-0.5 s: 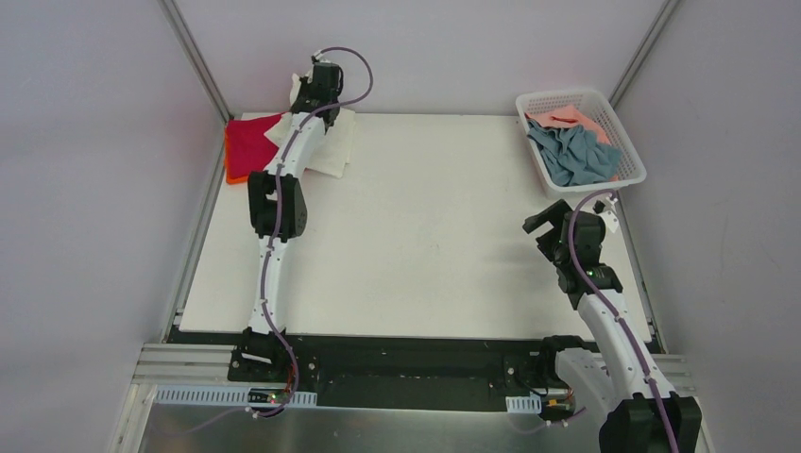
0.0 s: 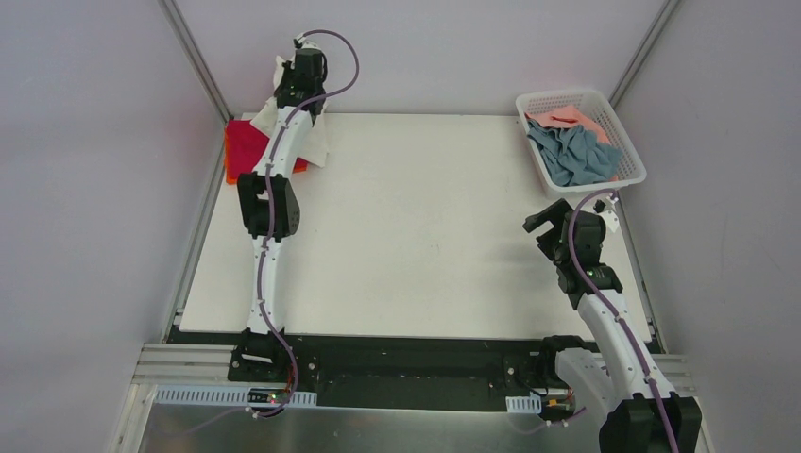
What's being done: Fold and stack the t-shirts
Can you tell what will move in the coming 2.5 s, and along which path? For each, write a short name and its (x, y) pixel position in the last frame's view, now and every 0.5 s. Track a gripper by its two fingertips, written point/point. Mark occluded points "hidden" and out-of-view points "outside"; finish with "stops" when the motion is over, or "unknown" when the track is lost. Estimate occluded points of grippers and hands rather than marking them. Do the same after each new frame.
folded white t-shirt: (292, 119) (276, 102) (268, 116) (264, 126) (258, 134) (253, 139)
robot's left gripper: (276, 92)/(277, 92) (267, 74)/(268, 74) (249, 91)/(250, 91) (237, 106)/(238, 106) (230, 114)/(244, 114) (225, 116)/(257, 116)

